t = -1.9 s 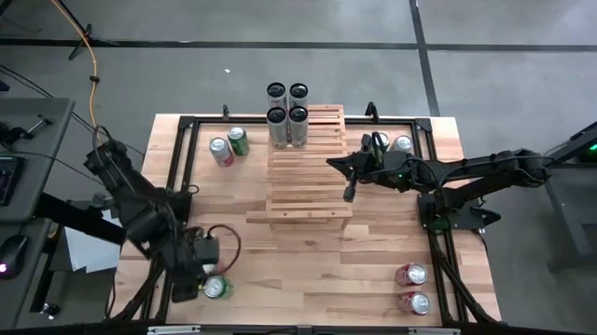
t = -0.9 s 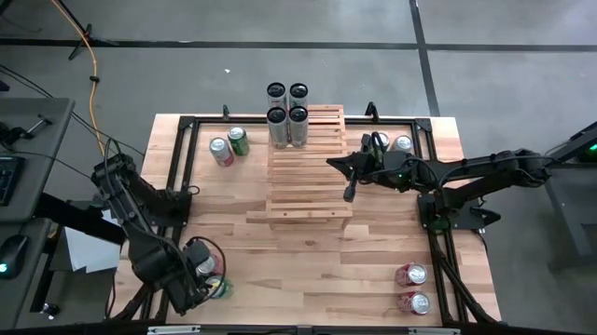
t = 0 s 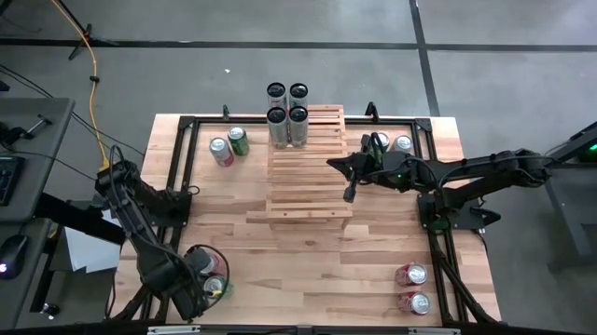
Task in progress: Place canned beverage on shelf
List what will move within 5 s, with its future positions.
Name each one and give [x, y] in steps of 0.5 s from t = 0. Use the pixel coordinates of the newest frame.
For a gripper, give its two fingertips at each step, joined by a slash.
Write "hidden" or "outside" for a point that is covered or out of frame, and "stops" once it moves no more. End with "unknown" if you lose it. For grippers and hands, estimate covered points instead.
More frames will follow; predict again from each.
tall silver can with pink stripe: hidden hidden hidden hidden hidden hidden hidden hidden hidden [216, 267] [246, 191]
robot's left gripper: [175, 269]/[188, 288] [184, 267]/[197, 287] [176, 262]/[187, 283] [178, 266]/[189, 286] [177, 268]/[188, 288] [175, 269]/[186, 289] [175, 266]/[186, 286] [178, 268]/[186, 283] [174, 271]/[177, 289] [199, 252]/[200, 271] [231, 176]/[235, 196]

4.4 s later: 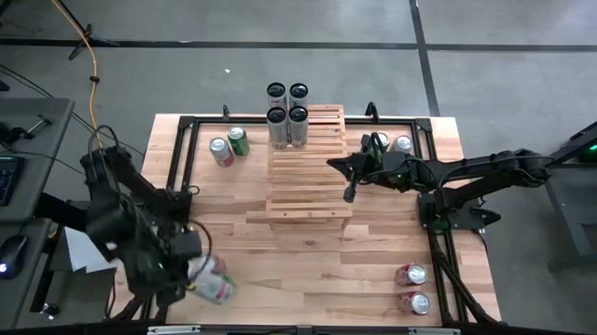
tall silver can with pink stripe: [209, 286] [243, 195] [261, 189] [269, 193] [268, 189] [266, 180] [264, 170] [268, 169] [271, 169] [274, 172] [294, 168]
robot's left gripper: [193, 263]/[195, 282] [227, 180]/[231, 201] [248, 183]/[252, 201] [253, 183]/[255, 201] [253, 170]/[260, 188] [248, 168]/[254, 184] [247, 165]/[254, 180] [251, 165]/[259, 179] [255, 166]/[261, 181] [258, 167]/[265, 183] [244, 168]/[250, 189]
robot's right gripper: [327, 161]/[327, 161] [323, 166]/[323, 166] [321, 176]/[321, 173] [300, 184]/[304, 158] [299, 200]/[302, 171] [300, 180]/[309, 156] [291, 175]/[292, 159] [283, 173]/[282, 158] [280, 170]/[279, 155] [280, 170]/[279, 160] [290, 172]/[290, 161]

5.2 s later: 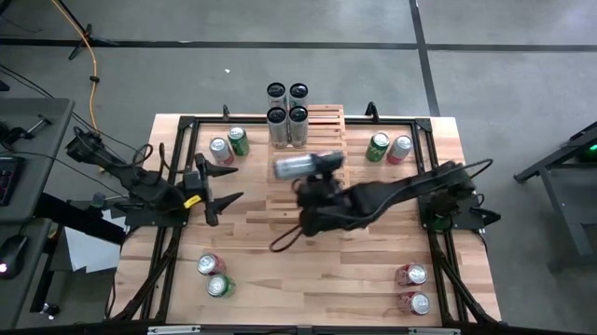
tall silver can with pink stripe: [308, 165] [320, 181] [325, 180] [323, 148] [325, 123] [325, 116] [325, 115] [327, 112] [331, 104] [335, 97] [323, 95]
robot's left gripper: [238, 170]/[243, 192] [240, 179]/[241, 204] [241, 188]/[240, 213] [243, 190]/[242, 215] [242, 187]/[241, 212] [225, 166]/[231, 189] [222, 160]/[227, 183] [242, 155]/[247, 175] [244, 150]/[249, 169] stops
robot's right gripper: [308, 169]/[312, 155] [329, 182]/[337, 166] [324, 200]/[322, 182] [320, 153]/[326, 138] [320, 132]/[325, 119] [319, 126]/[325, 113] [319, 126]/[325, 114] [322, 121]/[327, 109] [326, 115]/[332, 103] [328, 106]/[335, 96] [317, 103]/[324, 93]

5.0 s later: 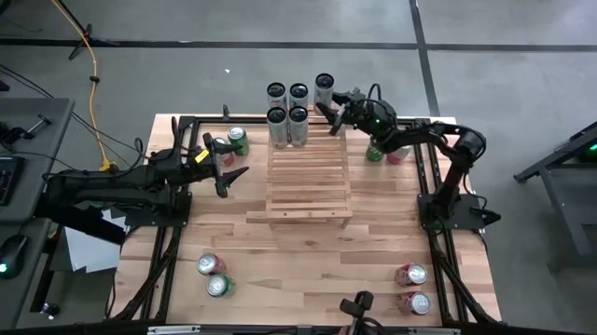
robot's left gripper: [243, 147]/[249, 167] [243, 147]/[249, 166] [243, 147]/[249, 166] [243, 147]/[249, 166] [243, 147]/[249, 166] [243, 147]/[249, 167] [243, 147]/[249, 167] [243, 148]/[249, 167] [243, 148]/[249, 167] [243, 148]/[249, 167] [247, 165]/[247, 184]
robot's right gripper: [317, 103]/[324, 93] [314, 106]/[321, 96] [314, 107]/[321, 97] [313, 108]/[320, 98] [312, 110]/[319, 99] [312, 112]/[319, 101] [311, 114]/[319, 101] [314, 118]/[323, 103] [332, 123]/[342, 107] [342, 147]/[349, 126] [336, 174]/[340, 150]

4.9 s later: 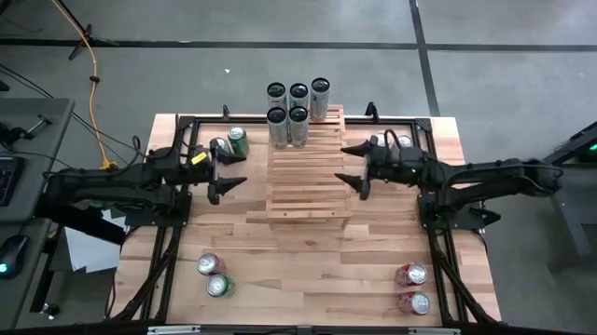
robot's left gripper: [247, 160]/[247, 179] [246, 166]/[247, 186] [246, 163]/[247, 184] [246, 163]/[247, 185] [246, 163]/[247, 185] [246, 162]/[248, 182] [216, 134]/[232, 144] [211, 135]/[227, 143] stops

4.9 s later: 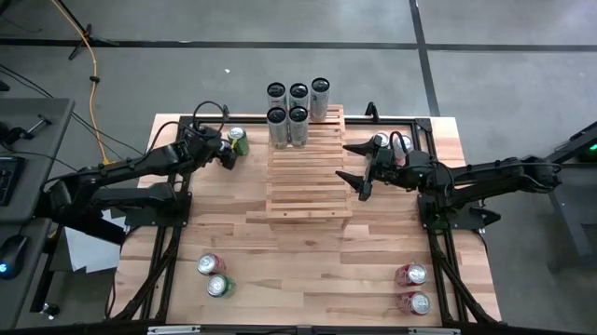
silver and pink can: [221, 152] [221, 152] [221, 152] [220, 151] [219, 151] [218, 151] [217, 150] [216, 150] [222, 165] [221, 187] [217, 205]
robot's left gripper: [214, 138]/[229, 146] [207, 138]/[223, 145] [201, 132]/[218, 138] [201, 131]/[218, 138] [198, 128]/[221, 137] [201, 134]/[223, 141] [203, 136]/[224, 142] [204, 140]/[220, 145] [216, 144]/[229, 151] [222, 176]/[217, 192] [215, 200]/[200, 217]

